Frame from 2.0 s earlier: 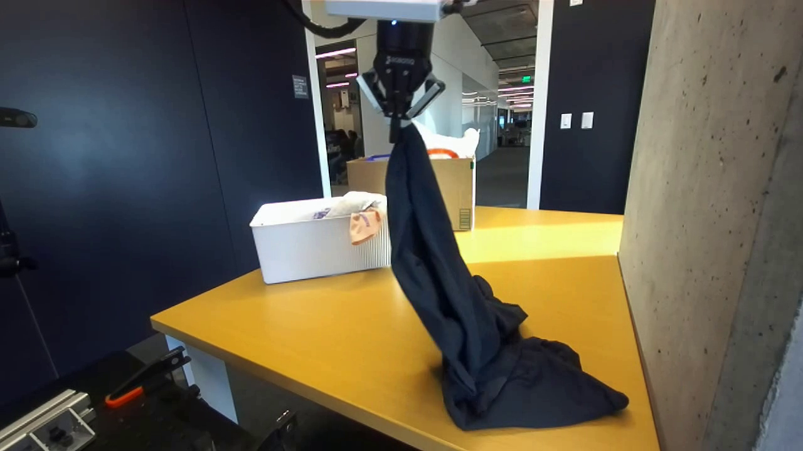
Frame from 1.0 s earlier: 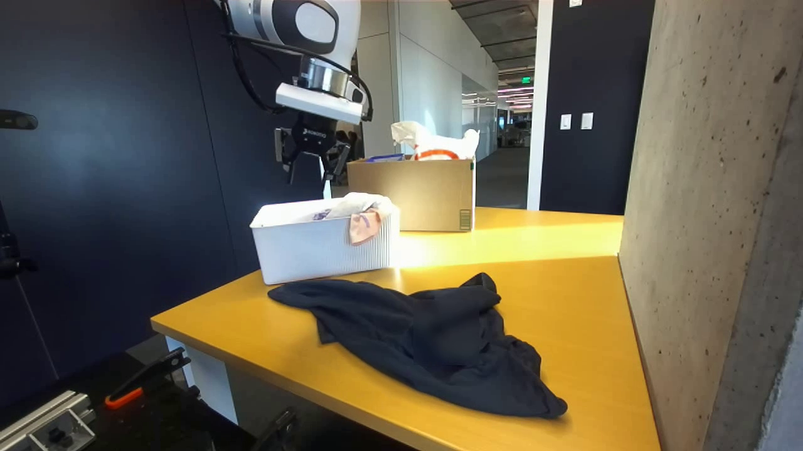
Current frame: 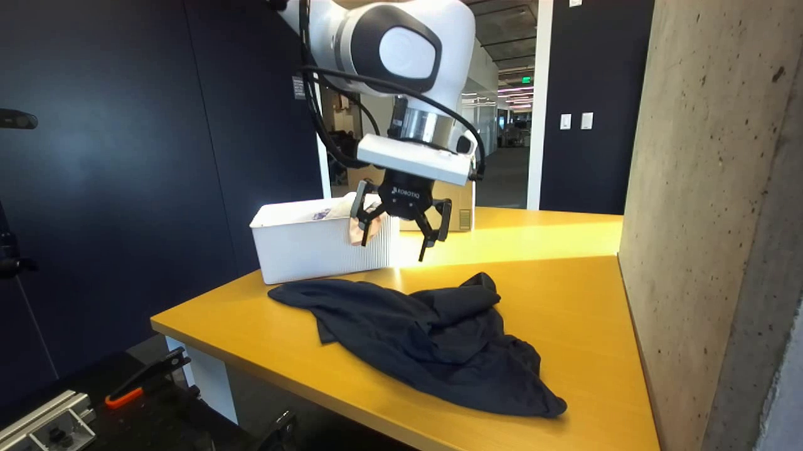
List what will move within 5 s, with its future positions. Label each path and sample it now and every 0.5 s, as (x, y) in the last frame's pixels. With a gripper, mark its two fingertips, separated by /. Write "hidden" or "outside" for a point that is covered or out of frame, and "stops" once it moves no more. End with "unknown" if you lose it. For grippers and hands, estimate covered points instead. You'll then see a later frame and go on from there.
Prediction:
dark navy shirt: (430, 340) (430, 340) (430, 340) (430, 340) (430, 340) (430, 340) (431, 340) (433, 334) (444, 303) (450, 276) (449, 278)
gripper: (418, 259)/(367, 245) (446, 290)/(396, 283) (469, 262)/(424, 262) (493, 252)/(451, 252) (491, 268)/(453, 265) (490, 279)/(452, 274) (483, 298)/(464, 294) (478, 284)/(475, 283) (481, 224)/(478, 224) (489, 190)/(486, 190) (482, 194)/(478, 194)

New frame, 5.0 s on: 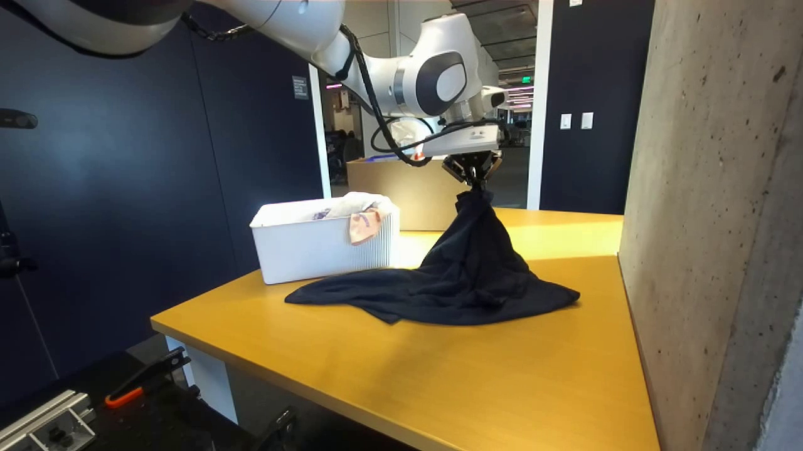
dark navy shirt: (449, 278) (441, 287) (438, 291) (438, 291) (438, 291) (438, 291) (438, 291) (438, 291) (438, 291) (439, 294) (440, 299)
gripper: (482, 194)/(478, 194) (493, 179)/(477, 181) (503, 200)/(466, 202) (500, 242)/(458, 237) (493, 272)/(454, 257) (494, 300)/(458, 278) (500, 303)/(465, 280) (494, 306)/(461, 282) (487, 305)/(468, 291) (476, 300)/(475, 299) (481, 299)/(479, 298)

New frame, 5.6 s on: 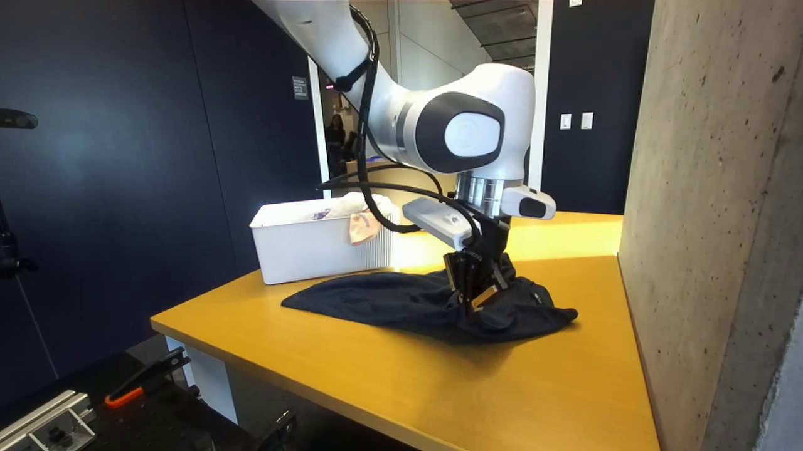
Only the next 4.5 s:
dark navy shirt: (442, 304) (444, 312) (445, 314) (443, 314) (439, 312) (435, 311) (430, 319) (414, 332) (408, 336) (405, 338)
gripper: (469, 323)/(468, 322) (441, 340)/(433, 331) (434, 299)/(405, 280) (383, 291)/(351, 277) (388, 313)/(354, 305) (377, 317)/(344, 312) (371, 325)/(339, 319) (347, 344)/(315, 335) (340, 337)/(309, 326) (393, 297)/(360, 286)

